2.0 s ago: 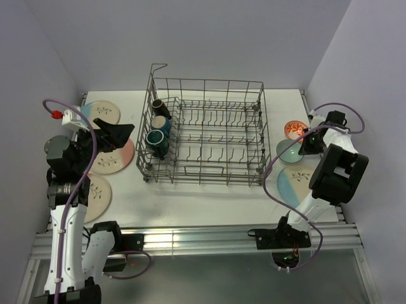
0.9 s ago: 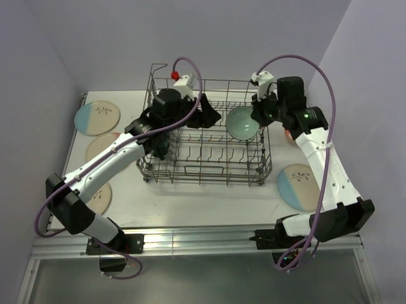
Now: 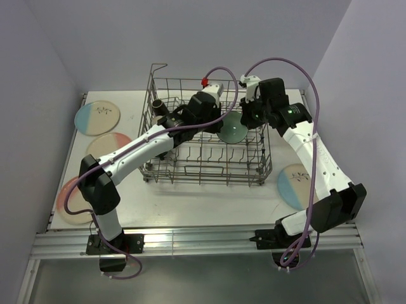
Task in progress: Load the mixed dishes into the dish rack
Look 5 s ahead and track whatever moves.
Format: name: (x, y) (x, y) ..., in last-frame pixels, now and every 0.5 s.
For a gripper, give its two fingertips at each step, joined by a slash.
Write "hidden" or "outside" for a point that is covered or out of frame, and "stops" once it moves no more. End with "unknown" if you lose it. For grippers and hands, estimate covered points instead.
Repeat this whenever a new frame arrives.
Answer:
pale green bowl: (232, 127) (218, 137) (214, 127) (216, 126) (218, 126) (220, 123) stops
robot's left gripper: (221, 123)/(221, 123) (210, 135)/(210, 135) (210, 127)/(211, 127) (216, 124)/(217, 124) (217, 126)/(217, 126) (218, 124)/(218, 124) stops
robot's right gripper: (242, 121)/(242, 121) (228, 126)/(242, 121) (230, 123)/(243, 129) (229, 111)/(237, 120) (224, 112)/(234, 121) (221, 118)/(234, 127) (216, 119)/(228, 128) (214, 120)/(226, 130) (210, 123)/(224, 133) (213, 125)/(223, 131) (214, 127)/(224, 132)

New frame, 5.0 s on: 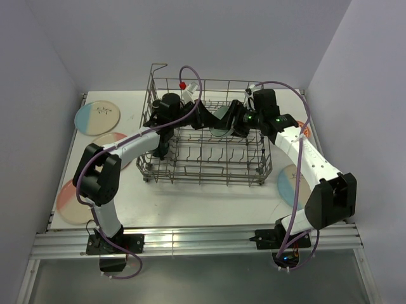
pale green bowl: (222, 122) (222, 123) (224, 121) (233, 125) (245, 129) (252, 134) (253, 139) (251, 141) stops
robot's left gripper: (220, 123)/(221, 122) (216, 123)/(221, 122) (205, 118)/(211, 116) (187, 110)/(195, 109) (167, 112)/(178, 112) (160, 125)/(170, 125) (156, 130)/(167, 129) stops
robot's right gripper: (214, 127)/(224, 132) (214, 128)/(223, 132) (217, 126)/(227, 130) (227, 130)/(238, 132) (241, 136)/(254, 135) (250, 138)/(263, 136) (250, 144)/(263, 141) (247, 147)/(260, 144) stops

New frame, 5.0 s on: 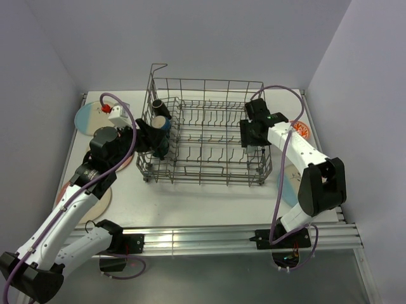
orange patterned bowl: (297, 131) (297, 131) hidden (297, 131) (296, 131) (296, 131) (295, 128) (293, 120) (263, 106) (235, 116) (223, 126)
robot's left gripper: (154, 132)/(165, 131) (154, 132)/(165, 131) (153, 132)/(165, 131) (153, 130)/(170, 127) (161, 131)/(175, 127) (163, 133)/(177, 128) (164, 134)/(178, 129) (168, 133)/(182, 128) (181, 125)/(194, 123) (206, 118)/(219, 119) (212, 120)/(215, 120)
robot's right gripper: (246, 146)/(261, 145) (240, 148)/(261, 145) (243, 137)/(264, 129) (283, 124)/(301, 126) (297, 135)/(311, 144) (296, 139)/(306, 148) (297, 141)/(297, 141) (308, 126)/(308, 126) (276, 106)/(276, 106) (239, 114)/(239, 114) (234, 117)/(234, 117)

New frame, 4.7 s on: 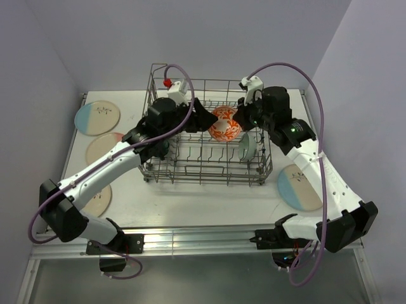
orange patterned bowl: (225, 123) (222, 128) (217, 136) (211, 144) (210, 138) (210, 136) (211, 132) (212, 131) (212, 131) (214, 134) (214, 134)
robot's left gripper: (206, 118)/(217, 118) (212, 124)/(213, 124) (206, 134)/(207, 134) (203, 140)/(204, 140) (204, 136)/(205, 136) (205, 136)/(205, 136) (208, 130)/(208, 130) (208, 130)/(208, 130) (208, 131)/(208, 131) stops
robot's right gripper: (235, 116)/(235, 116) (234, 119)/(234, 119) (216, 129)/(228, 123) (214, 128)/(228, 125) (206, 132)/(219, 134) (204, 132)/(218, 137) (202, 133)/(215, 140) (201, 134)/(213, 142) (201, 133)/(214, 140) stops

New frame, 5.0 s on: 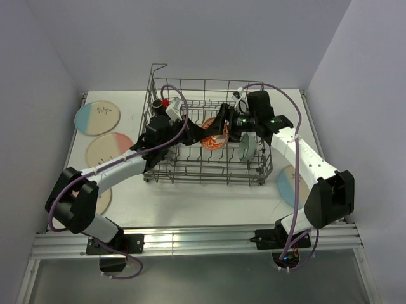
robot's right gripper: (204, 133)/(215, 139) (206, 135)/(215, 139) (207, 137)/(215, 140) (207, 134)/(218, 139) (210, 134)/(218, 138) stops

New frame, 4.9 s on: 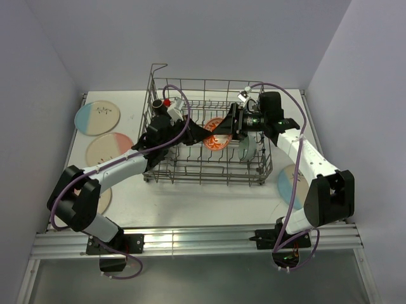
orange patterned bowl: (217, 134) (217, 134) (218, 135) (220, 134) (221, 132) (222, 131) (221, 131) (221, 131) (220, 132) (221, 131) (224, 128)
robot's left gripper: (211, 133)/(212, 133) (211, 135)/(212, 135) (212, 134)/(213, 134) (214, 134)/(214, 134) (214, 131)/(214, 131) (216, 130)/(217, 130) (214, 130)/(215, 130) (213, 130)/(214, 130) (212, 128)/(213, 128) (212, 127)/(212, 127) (209, 124)/(215, 124)

